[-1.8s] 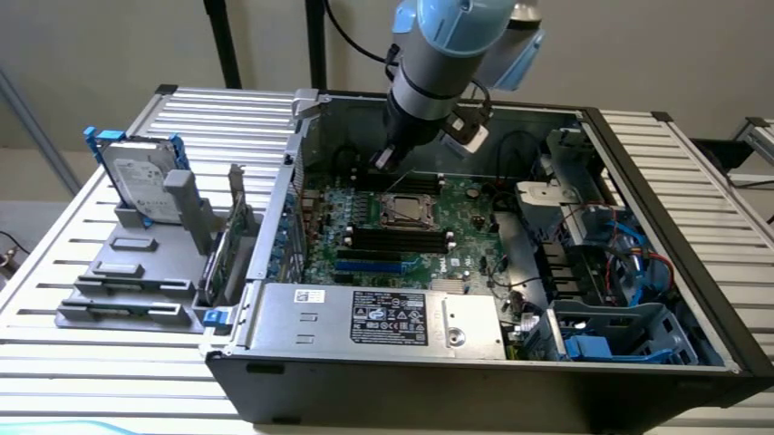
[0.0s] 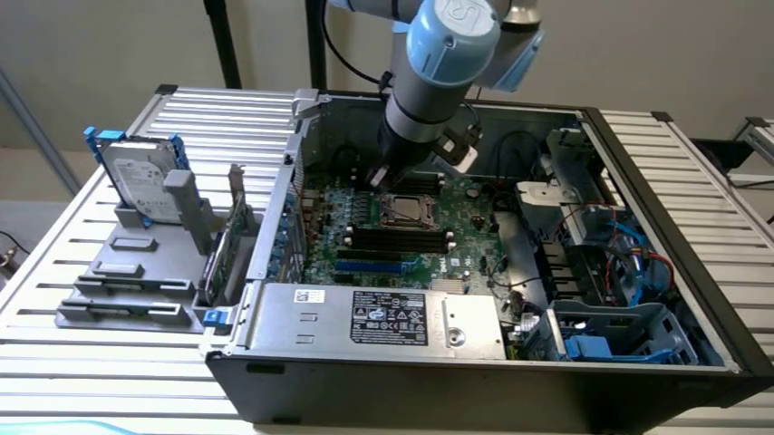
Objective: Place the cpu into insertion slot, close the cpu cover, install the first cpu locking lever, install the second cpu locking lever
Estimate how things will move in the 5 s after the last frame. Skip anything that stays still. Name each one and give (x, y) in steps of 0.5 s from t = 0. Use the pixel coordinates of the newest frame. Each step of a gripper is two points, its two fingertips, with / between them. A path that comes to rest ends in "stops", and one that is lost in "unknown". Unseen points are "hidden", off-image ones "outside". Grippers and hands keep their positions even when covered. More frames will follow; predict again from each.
gripper: (385, 186)/(386, 186) (385, 190)/(385, 190) (385, 190)/(385, 189) (386, 189)/(386, 189) (387, 189)/(387, 189) (390, 189)/(390, 189) (393, 190)/(394, 189) (395, 190)/(395, 190) (399, 191)/(399, 191) stops

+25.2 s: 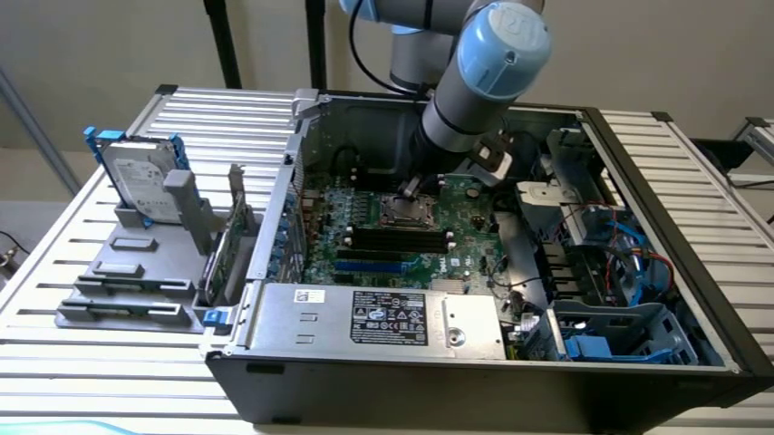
gripper: (409, 193)/(409, 193) (406, 196)/(407, 196) (403, 198)/(403, 197) (401, 197)/(401, 196) (402, 192)/(402, 192) (398, 194)/(398, 194) (394, 197)/(394, 196) (392, 201)/(392, 200) (391, 205)/(391, 205) (389, 208)/(389, 207) (384, 210)/(385, 210)

